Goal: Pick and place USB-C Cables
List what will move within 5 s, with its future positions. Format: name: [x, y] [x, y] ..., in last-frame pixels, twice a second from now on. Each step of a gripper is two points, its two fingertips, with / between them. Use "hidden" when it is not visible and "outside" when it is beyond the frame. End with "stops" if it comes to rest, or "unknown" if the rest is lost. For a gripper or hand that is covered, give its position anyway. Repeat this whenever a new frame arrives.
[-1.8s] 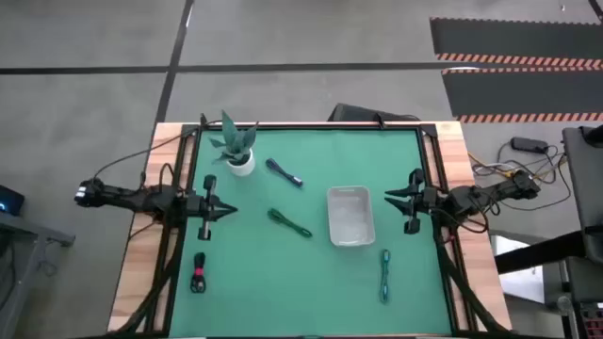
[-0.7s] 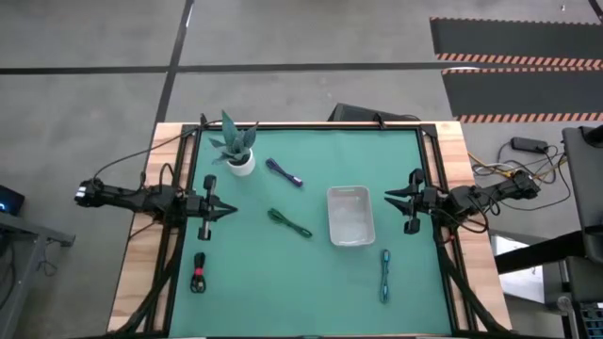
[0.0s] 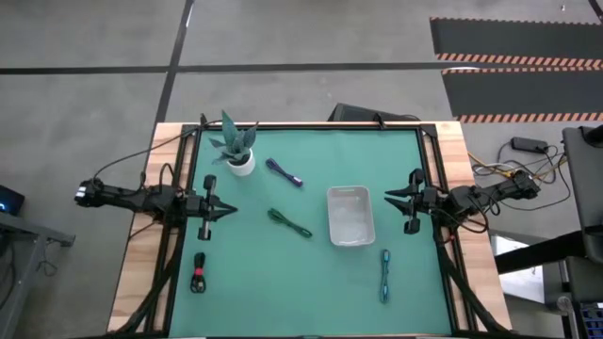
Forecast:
robot's left gripper: [237, 210]/[237, 210] [237, 210]/[237, 210] [237, 210]/[237, 210] [237, 210]/[237, 210] [235, 208]/[235, 208] [218, 192]/[218, 192] [215, 190]/[215, 190] [215, 184]/[215, 184] stops
robot's right gripper: [382, 200]/[383, 196] [382, 200]/[383, 196] [382, 200]/[383, 196] [382, 200]/[383, 196] [385, 195]/[386, 191] [385, 185]/[386, 182] [375, 185]/[376, 182] [348, 179]/[349, 176] [320, 166]/[322, 162] [293, 158]/[294, 154] [282, 166]/[282, 164]

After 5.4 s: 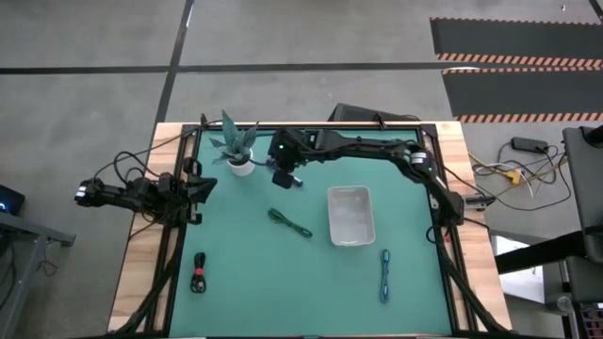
purple bundled cable: [284, 172] [284, 172] [284, 172] [284, 172] [284, 172] [284, 174] [288, 175] [294, 175] hidden [326, 195] [336, 206]
robot's right gripper: [278, 162]/[278, 161] [277, 168]/[279, 162] [281, 174]/[285, 165] [285, 177]/[289, 168] [285, 176]/[289, 169] [287, 175]/[287, 174] [287, 170]/[287, 169] [297, 178]/[298, 178] [321, 185]/[322, 185] [329, 201]/[330, 201] [337, 212]/[338, 212]

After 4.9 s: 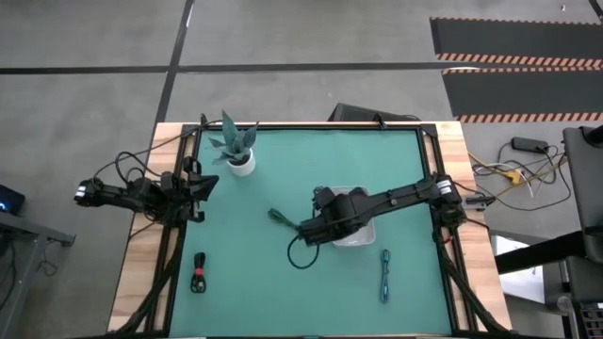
purple bundled cable: [332, 207] [351, 203] [351, 198] [350, 198] [349, 198] [348, 199] [348, 199] [347, 199] [346, 200] [343, 204] [342, 212]
robot's right gripper: [335, 212]/[336, 212] [355, 208]/[356, 207] [351, 203]/[352, 202] [348, 202]/[349, 202] [349, 203]/[350, 203] [348, 204]/[349, 203] [348, 204]/[348, 203] [347, 204]/[348, 203] [347, 204]/[347, 203] [343, 210]/[344, 209] [346, 219]/[347, 219]

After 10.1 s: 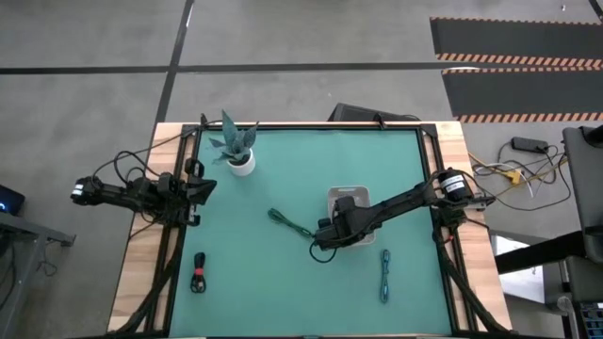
robot's left gripper: [217, 183]/[217, 183] [218, 183]/[218, 183] [218, 183]/[218, 183] [218, 181]/[218, 181] [218, 181]/[218, 181] [218, 181]/[218, 181] [218, 181]/[218, 181] [218, 181]/[218, 181] [222, 184]/[222, 184] [233, 187]/[233, 187] [259, 186]/[259, 186]
robot's right gripper: [343, 220]/[349, 219] [340, 220]/[349, 218] [328, 218]/[336, 214] [321, 215]/[327, 209] [316, 215]/[321, 208] [316, 229]/[320, 223] [335, 265]/[336, 263] [354, 277]/[354, 277] [347, 253]/[347, 253] [334, 229]/[334, 229] [346, 207]/[346, 207]

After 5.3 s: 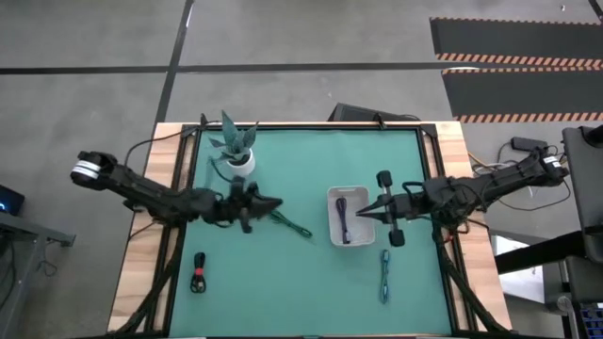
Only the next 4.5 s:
black cable with red strap: [198, 273] [198, 273] [198, 273] hidden hidden hidden hidden hidden hidden [230, 258]
robot's left gripper: [283, 201]/[283, 201] [281, 245]/[281, 245] [222, 284]/[222, 284] [209, 289]/[209, 289] [201, 283]/[207, 285] [193, 274]/[204, 277] [190, 267]/[201, 270] [192, 267]/[200, 269] [197, 269]/[198, 269] [239, 251]/[240, 252]

